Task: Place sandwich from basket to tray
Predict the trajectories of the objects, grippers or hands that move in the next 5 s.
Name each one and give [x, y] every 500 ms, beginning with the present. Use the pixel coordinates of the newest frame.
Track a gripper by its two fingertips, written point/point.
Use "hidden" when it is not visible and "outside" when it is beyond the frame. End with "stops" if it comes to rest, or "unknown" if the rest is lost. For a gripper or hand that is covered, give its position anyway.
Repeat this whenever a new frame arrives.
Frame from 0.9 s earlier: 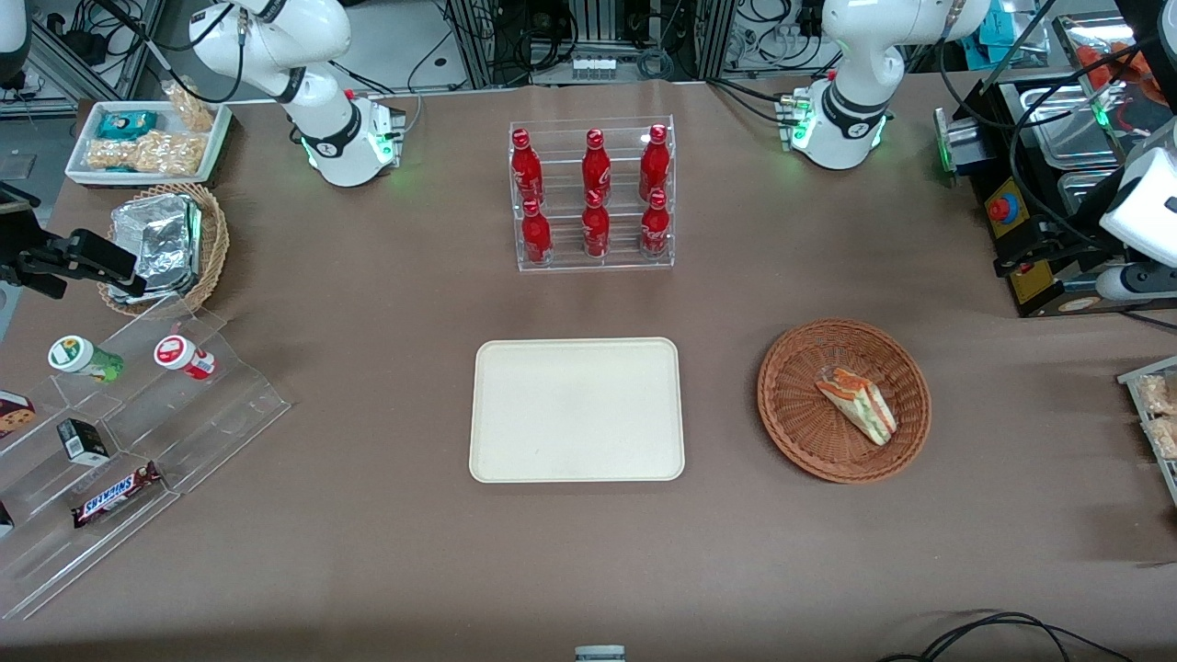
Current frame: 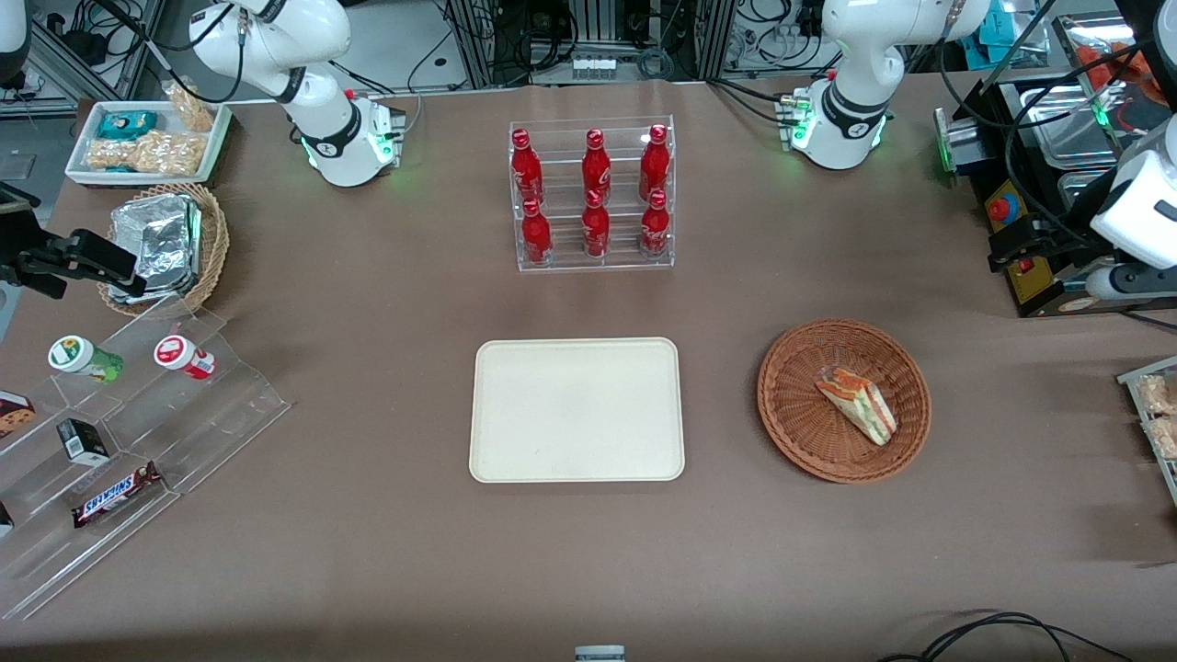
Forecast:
wrapped triangular sandwich: [859, 405] [859, 405] [859, 405] [859, 405] [859, 405] [804, 416] [735, 430] [670, 434] [611, 424] [579, 419] [579, 419]
gripper: [993, 266]/[1068, 261] [927, 313]/[992, 309] [873, 368]/[925, 348] [853, 416]/[882, 375] [847, 412]/[868, 382] [858, 394]/[864, 386] [760, 401]/[767, 397] [646, 406]/[654, 404] [589, 401]/[597, 400] [573, 402]/[588, 400] [575, 378]/[633, 369]

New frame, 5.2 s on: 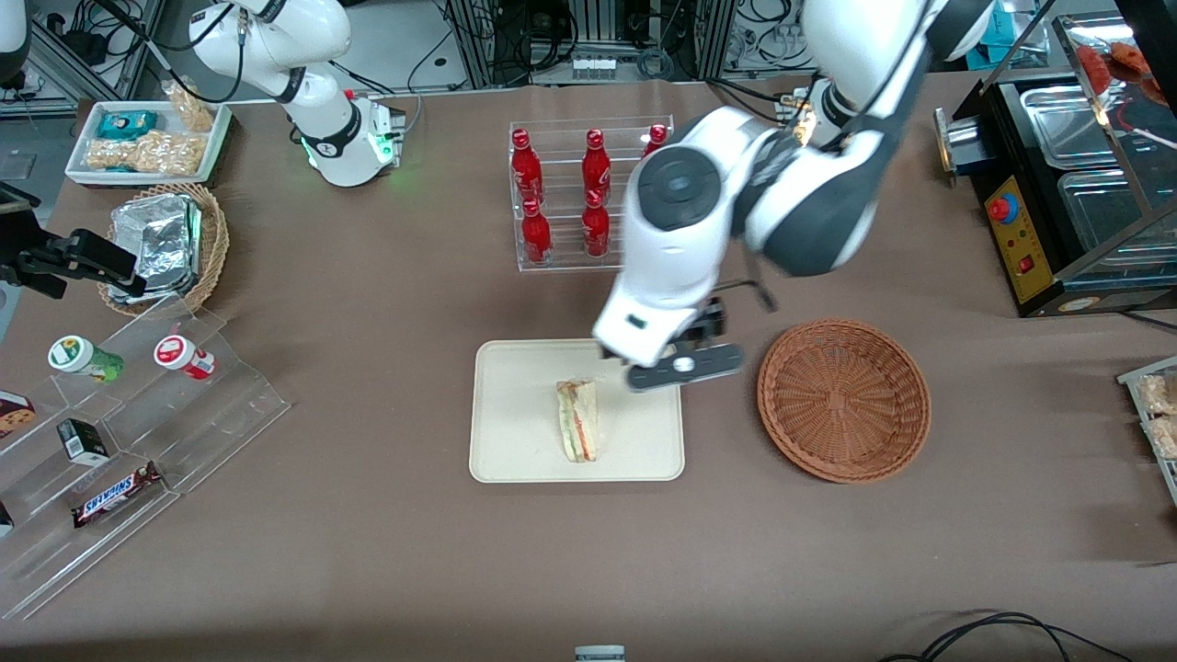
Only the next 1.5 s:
gripper: [632, 359]/[696, 344] [776, 367]/[837, 343] [902, 314]/[969, 301] [938, 276]/[1011, 269]

